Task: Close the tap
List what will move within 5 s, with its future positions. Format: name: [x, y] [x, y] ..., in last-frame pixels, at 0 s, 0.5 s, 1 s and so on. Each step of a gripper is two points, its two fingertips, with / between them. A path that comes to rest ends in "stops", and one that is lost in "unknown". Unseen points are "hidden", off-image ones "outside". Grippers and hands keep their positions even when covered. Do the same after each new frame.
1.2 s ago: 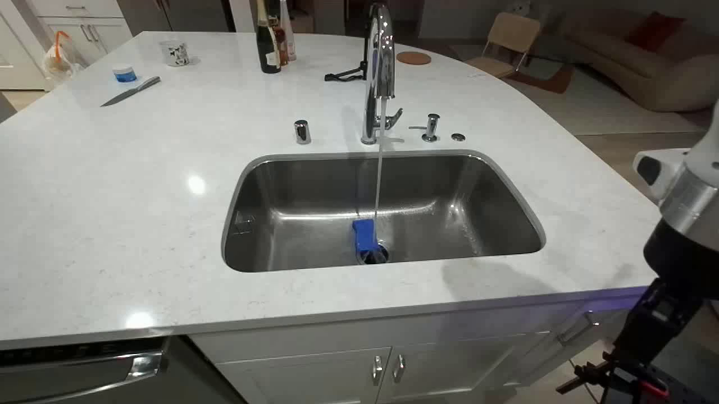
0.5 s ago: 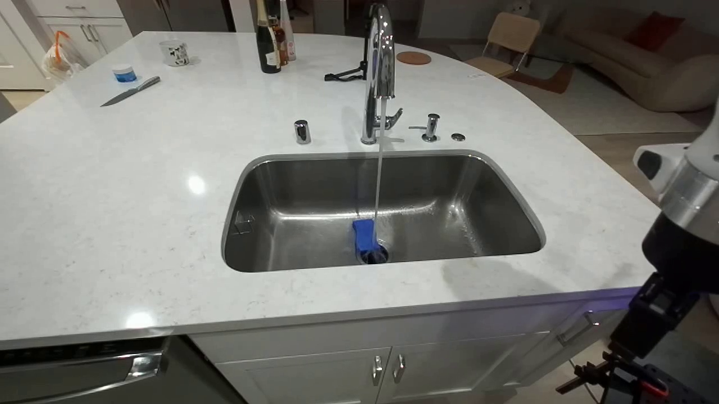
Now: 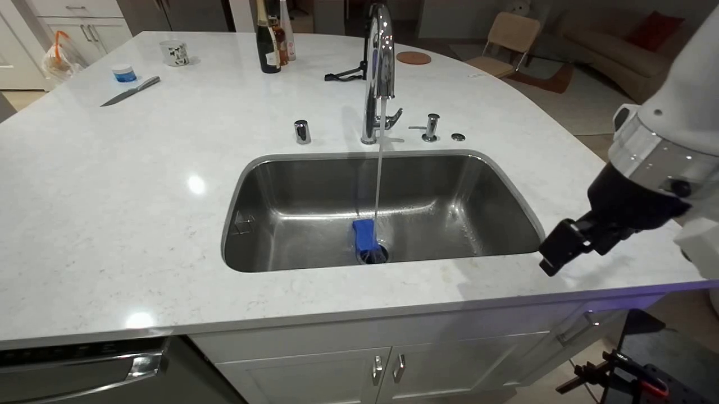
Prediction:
gripper: [593, 251]/[548, 271] [562, 215]/[513, 221] [548, 195]/[501, 191] [531, 174]/[491, 170] [506, 146]/[471, 143] [478, 130]/[445, 127] [455, 125]/[424, 122] [450, 118]/[420, 118] [443, 115]/[414, 116] [435, 114]/[407, 116] [430, 112]/[410, 112]

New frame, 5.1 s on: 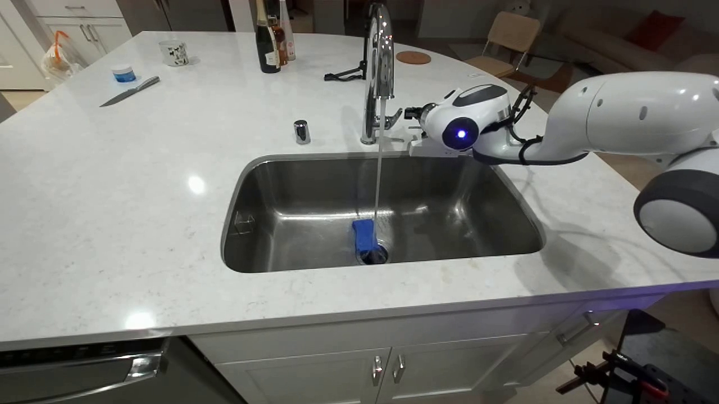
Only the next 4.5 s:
gripper: [427, 111]/[412, 111] [411, 114]/[411, 114] [400, 113]/[400, 113] [396, 112]/[396, 112] [396, 112]/[396, 112] [395, 116]/[395, 116] [406, 116]/[405, 116] [431, 114]/[427, 115] [448, 113]/[426, 118] [458, 116]/[426, 125]

